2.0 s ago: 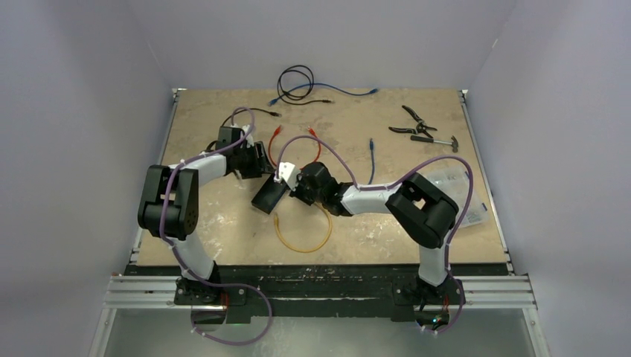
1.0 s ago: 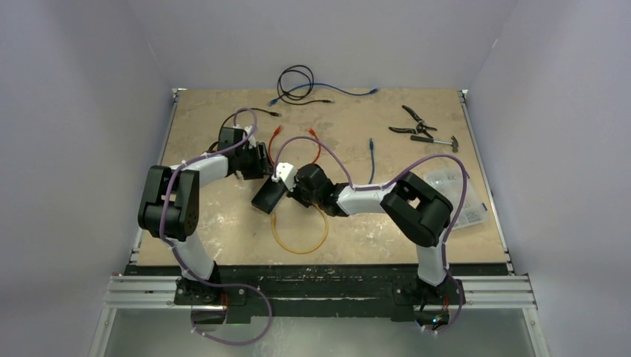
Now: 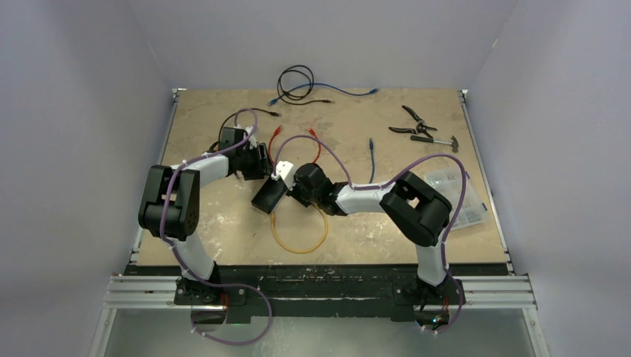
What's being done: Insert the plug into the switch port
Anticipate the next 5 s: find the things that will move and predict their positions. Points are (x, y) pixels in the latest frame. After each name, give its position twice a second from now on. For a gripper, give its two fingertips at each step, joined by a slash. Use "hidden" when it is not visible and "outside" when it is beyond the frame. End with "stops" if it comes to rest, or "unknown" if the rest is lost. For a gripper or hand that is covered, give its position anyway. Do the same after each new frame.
robot's left gripper: (265, 176)/(276, 173) (265, 176)/(277, 173) (266, 176)/(278, 173) (268, 176)/(280, 173) (275, 178)/(286, 176) (276, 179)/(287, 177) (277, 180)/(287, 178) (275, 179)/(285, 178) (270, 178)/(283, 177) (259, 175)/(273, 173) (257, 160)/(272, 157)
robot's right gripper: (296, 191)/(297, 191) (296, 191)/(297, 191) (296, 190)/(297, 189) (296, 190)/(297, 189) (296, 189)/(296, 189) (296, 190)/(296, 189) (296, 189)/(296, 189) (292, 188)/(293, 187) (291, 186)/(291, 184) (287, 170)/(298, 155) (327, 150)/(354, 137)

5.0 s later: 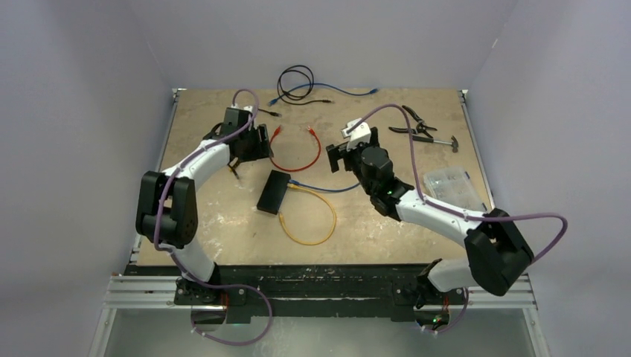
red ethernet cable: (295, 150) (295, 150) (297, 146) (302, 140) (309, 143) (307, 159) (306, 175) (305, 190) (305, 195) (304, 198) (302, 200)
robot's left gripper: (257, 158)/(272, 155) (264, 143)/(276, 141) (273, 137)/(277, 137) (279, 136)/(280, 136) (283, 135)/(284, 135) (281, 147)/(282, 147) (280, 166)/(281, 165) (278, 175)/(279, 174) (277, 181)/(278, 181) (277, 185)/(278, 185) (276, 188)/(278, 188)
robot's right gripper: (329, 149)/(357, 137) (344, 154)/(373, 147) (344, 152)/(374, 146) (343, 155)/(372, 148) (342, 153)/(371, 147) (337, 152)/(366, 144) (322, 153)/(349, 143) (314, 178)/(334, 167) (317, 187)/(327, 181) (315, 182)/(322, 179) (317, 179)/(317, 178)

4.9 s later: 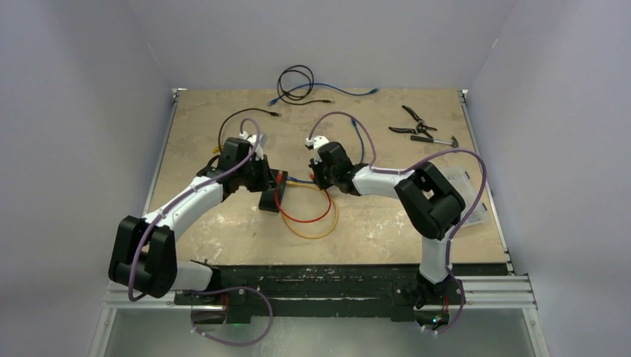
red ethernet cable: (303, 199) (299, 207) (295, 234) (295, 239) (297, 236) (298, 232) (298, 228) stops
robot's left gripper: (277, 186)/(278, 186) (269, 200)/(275, 199) (254, 196)/(267, 192) (248, 180)/(264, 175) (262, 172)/(276, 169) (277, 174)/(288, 174) (279, 175)/(289, 175) stops
robot's right gripper: (317, 179)/(317, 179) (312, 168)/(312, 167) (290, 201)/(290, 200) (299, 200)/(299, 200) (305, 200)/(305, 200) (307, 200)/(307, 199) (308, 195)/(308, 194) (306, 194)/(307, 193) stops

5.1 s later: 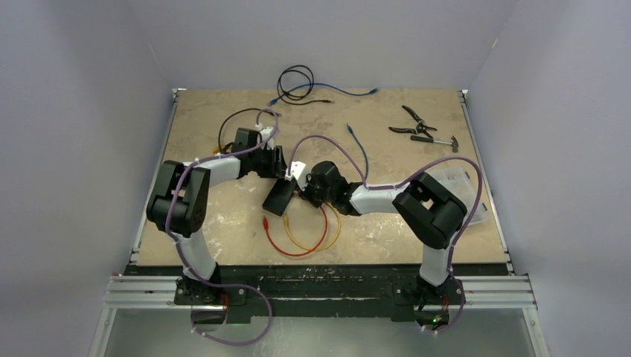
black network switch: (280, 195) (280, 195) (281, 195) (281, 194) (281, 191) (285, 176) stops
yellow ethernet cable: (312, 219) (312, 219) (311, 220) (310, 219) (308, 217) (312, 206) stops
red ethernet cable: (295, 226) (294, 226) (293, 226) (291, 225) (289, 221) (293, 207) stops
short black ethernet cable: (245, 138) (245, 138) (245, 138) (245, 138) (245, 138) (245, 138) (245, 138) (245, 138) (246, 137) (249, 134) (256, 128)
robot's left gripper: (283, 176)/(291, 177) (283, 180)/(291, 179) (285, 179)/(293, 178) (285, 179)/(294, 177) (284, 176)/(294, 174) (284, 157)/(298, 157) (278, 169)/(292, 168) (231, 156)/(250, 150) (219, 165)/(233, 155) (230, 156)/(232, 155) (230, 144)/(231, 143)
robot's right gripper: (302, 195)/(302, 195) (301, 196)/(301, 196) (301, 196)/(301, 196) (301, 194)/(301, 194) (301, 191)/(301, 191) (296, 180)/(305, 170) (302, 171)/(316, 159) (331, 161)/(357, 149) (338, 167)/(365, 157) (345, 170)/(373, 162) (344, 172)/(371, 163)

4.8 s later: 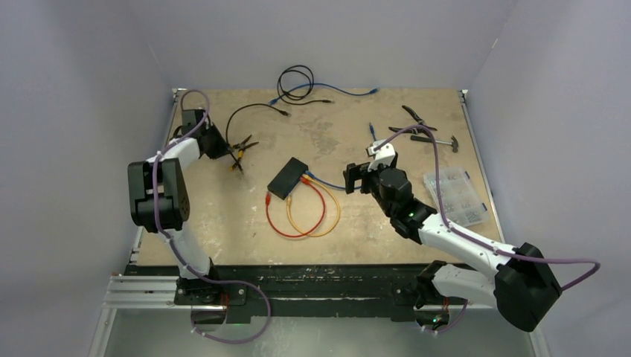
short black ethernet cable: (252, 131) (264, 123) (310, 134) (342, 149) (348, 170) (353, 179) (353, 179) (352, 176) stops
robot's left gripper: (230, 150)/(232, 150) (244, 136)/(245, 135) (286, 140)/(287, 141) (316, 154)/(317, 155) (319, 161)/(320, 163) (327, 166)/(327, 168) (329, 165)/(329, 167) (317, 155)/(325, 170) (279, 144)/(295, 163) (282, 159)/(291, 179) (290, 160)/(295, 173)
robot's right gripper: (345, 171)/(373, 163) (342, 166)/(370, 157) (346, 154)/(376, 146) (341, 152)/(370, 136) (359, 141)/(387, 126) (339, 148)/(356, 131) (334, 166)/(338, 159) (339, 161)/(339, 160) (343, 158)/(344, 157) (343, 159)/(343, 159) (340, 163)/(341, 162)

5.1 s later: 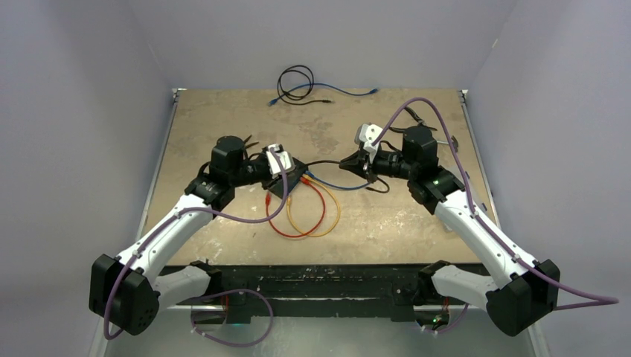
short black ethernet cable: (349, 174) (347, 178) (347, 181) (348, 184) (348, 189) (352, 196) (362, 209) (360, 214) stops
robot's left gripper: (291, 162)/(295, 172) (294, 170)/(295, 174) (301, 172)/(301, 175) (300, 177)/(301, 180) (300, 177)/(301, 180) (297, 168)/(301, 181) (280, 155)/(293, 166) (270, 159)/(290, 164) (279, 163)/(297, 167) (284, 170)/(298, 173) (286, 172)/(296, 174)
robot's right gripper: (340, 163)/(341, 162) (338, 166)/(340, 158) (316, 178)/(319, 163) (309, 180)/(311, 166) (308, 178)/(308, 172) (309, 177)/(309, 176) (319, 191)/(320, 190) (314, 195)/(314, 195) (308, 199)/(309, 198) (310, 193)/(310, 192) (308, 190)/(308, 189)

